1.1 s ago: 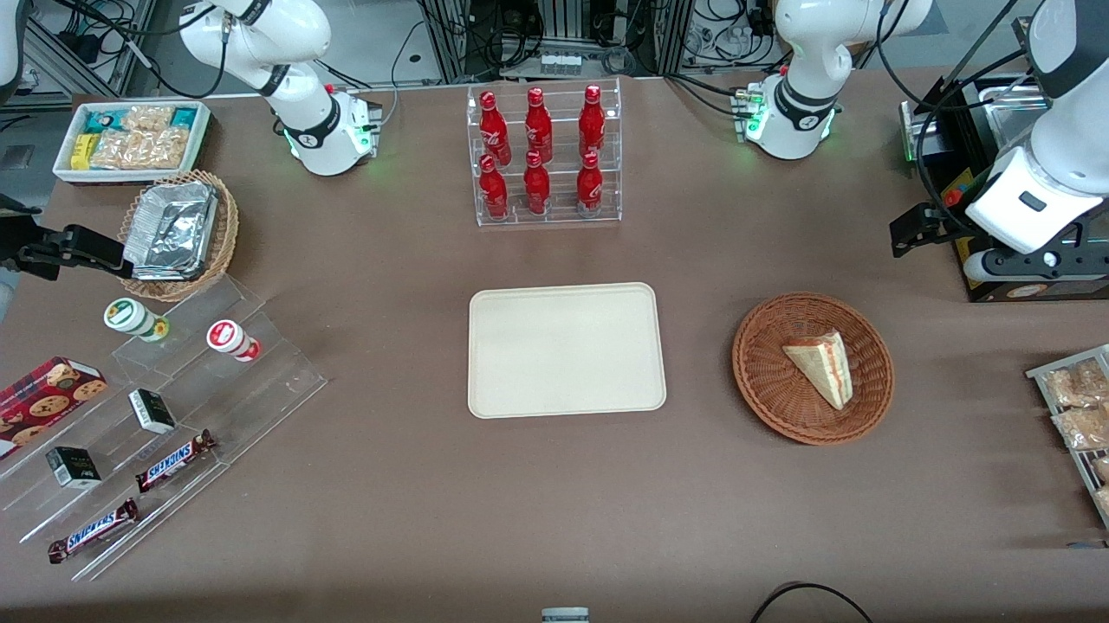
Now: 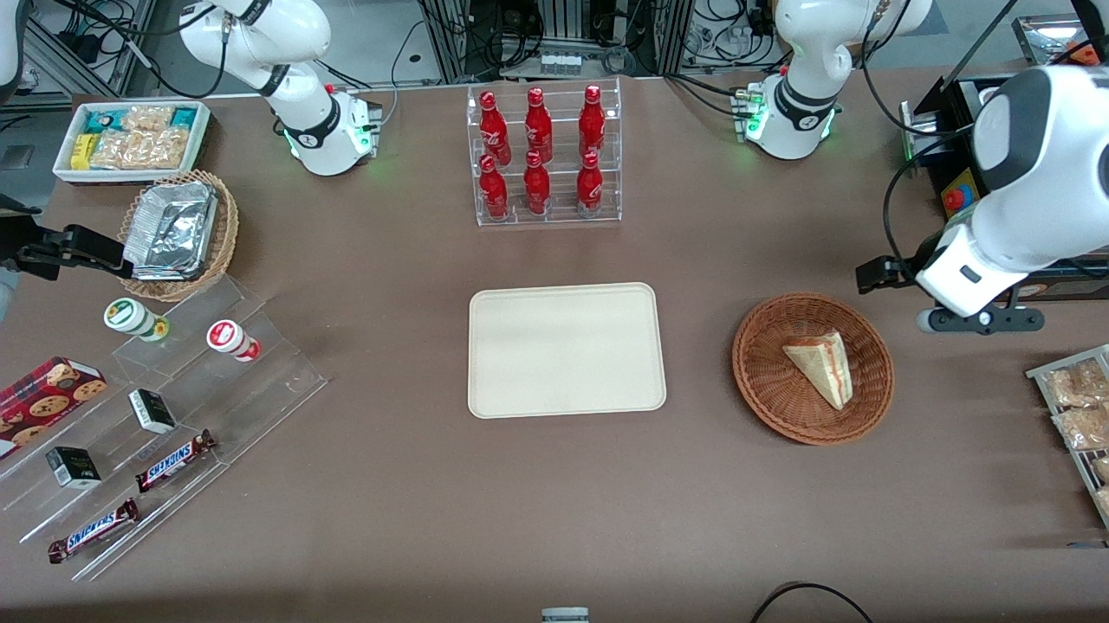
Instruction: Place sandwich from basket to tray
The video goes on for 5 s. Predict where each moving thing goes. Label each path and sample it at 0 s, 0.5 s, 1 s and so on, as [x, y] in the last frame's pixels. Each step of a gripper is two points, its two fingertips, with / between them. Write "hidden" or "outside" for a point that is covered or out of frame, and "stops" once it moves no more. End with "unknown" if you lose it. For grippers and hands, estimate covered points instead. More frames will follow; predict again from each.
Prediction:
triangular sandwich: [823, 367] [823, 367] [823, 367] [823, 367] [823, 367] [823, 367] [823, 367] [834, 368] [783, 355] [712, 351] [641, 351]
gripper: [863, 288]/[924, 287] [841, 311]/[897, 310] [832, 325]/[883, 321] [830, 345]/[871, 323] [822, 358]/[855, 328] [813, 363]/[845, 334] [813, 359]/[834, 340] [831, 357]/[841, 348] [785, 339]/[792, 335] [697, 317]/[705, 315] [635, 318]/[643, 316]

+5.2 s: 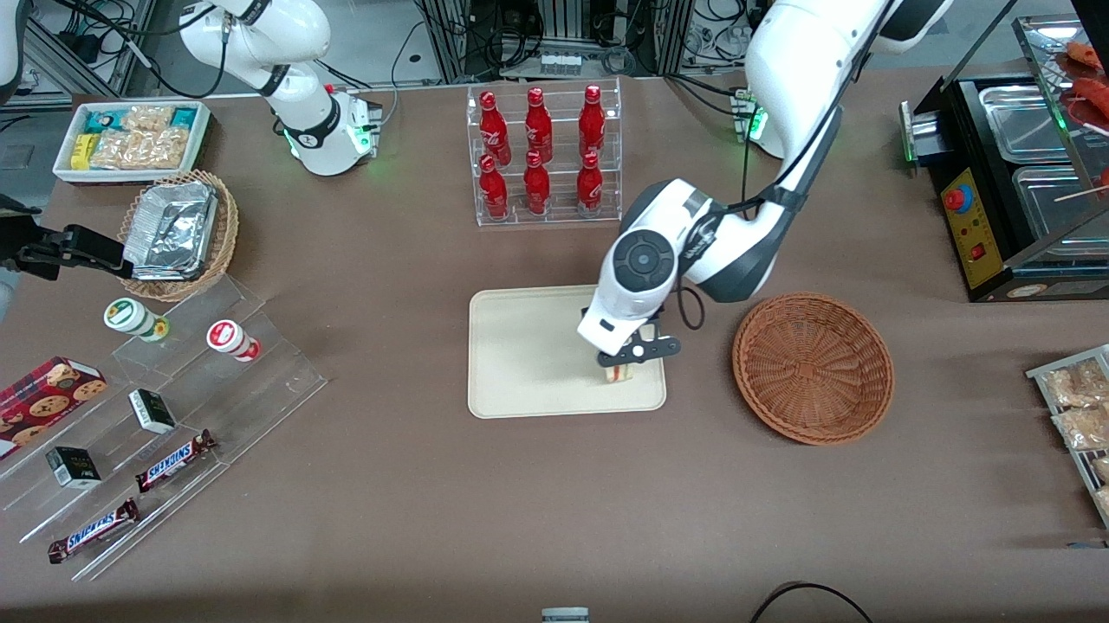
triangular sandwich: [613, 351] [577, 355] [566, 354] stops
gripper: [615, 322]/[623, 321] [573, 327]/[580, 325] [561, 331]/[568, 329] [561, 333]/[569, 331] [553, 338]/[574, 331] [541, 332]/[588, 316] [552, 308]/[606, 289] [636, 323]/[692, 299] [743, 315]/[803, 299] [817, 293]/[879, 286] [882, 246]/[948, 249]

